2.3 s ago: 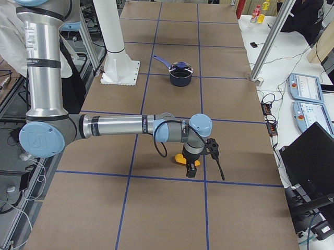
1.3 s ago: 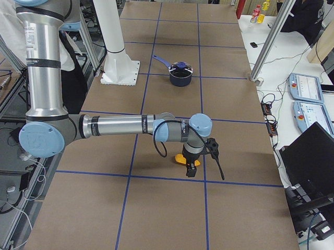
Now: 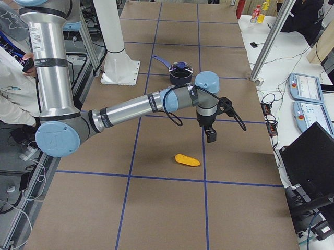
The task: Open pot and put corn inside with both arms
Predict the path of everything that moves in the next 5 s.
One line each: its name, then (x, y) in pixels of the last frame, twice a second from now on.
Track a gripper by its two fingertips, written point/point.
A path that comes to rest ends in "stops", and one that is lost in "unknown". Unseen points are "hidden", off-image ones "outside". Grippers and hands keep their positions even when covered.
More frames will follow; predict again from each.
glass lid with blue knob: (181, 68) (181, 68) (181, 68) (181, 68) (181, 68) (181, 68) (181, 68) (181, 68) (181, 62) (181, 55) (181, 47)
robot's left gripper: outside (199, 8)/(196, 11) (198, 23)/(197, 26) (188, 37)/(187, 42) (184, 51)/(184, 58) (183, 59)/(183, 67) (182, 62)/(182, 70) (181, 63)/(181, 71) (181, 64)/(181, 70) (180, 55)/(179, 60) (184, 41)/(182, 46)
robot's right gripper: (202, 127)/(209, 142) (204, 121)/(210, 136) (203, 122)/(207, 136) (199, 130)/(202, 144) (199, 134)/(202, 148) stops

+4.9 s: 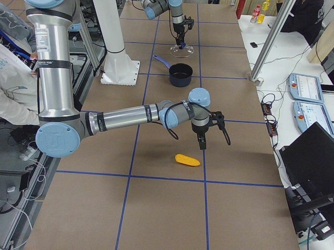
glass lid with blue knob: (182, 50) (179, 42) (176, 33) (173, 25) (171, 29) stops
robot's left gripper: (183, 45)/(181, 49) (186, 33)/(183, 38) (183, 26)/(179, 30) (176, 23)/(172, 26) (173, 28)/(169, 30) (173, 29)/(169, 31) (177, 25)/(172, 28) (189, 16)/(184, 20) (195, 0)/(190, 5) outside/(189, 2) outside/(189, 2)
robot's right gripper: (199, 134)/(202, 149) (199, 134)/(202, 149) (199, 134)/(202, 149) (199, 135)/(202, 149) (199, 134)/(202, 149) (199, 134)/(202, 149) (199, 134)/(202, 149) (199, 135)/(202, 150) (199, 137)/(201, 152) (199, 144)/(200, 159) (198, 151)/(198, 165)

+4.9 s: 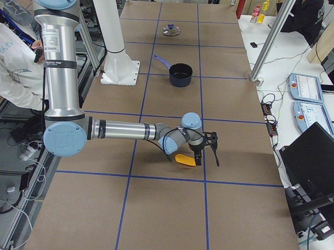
yellow corn cob: (187, 160) (189, 158) (191, 156) (192, 137) (192, 107) (192, 76) (187, 74) (182, 75) (178, 76) stops
robot's right gripper: (199, 150)/(199, 164) (193, 157)/(193, 168) (191, 159)/(191, 165) (204, 132)/(205, 138) (206, 93)/(206, 98) (195, 72)/(194, 76) (190, 68)/(189, 72) (191, 65)/(188, 73) (200, 68)/(199, 77) (211, 89)/(214, 100) (205, 127)/(209, 141)

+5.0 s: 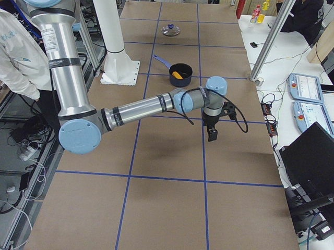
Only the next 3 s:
robot's right gripper: (205, 126)/(210, 140) (183, 155)/(186, 172) (175, 164)/(176, 182) stops

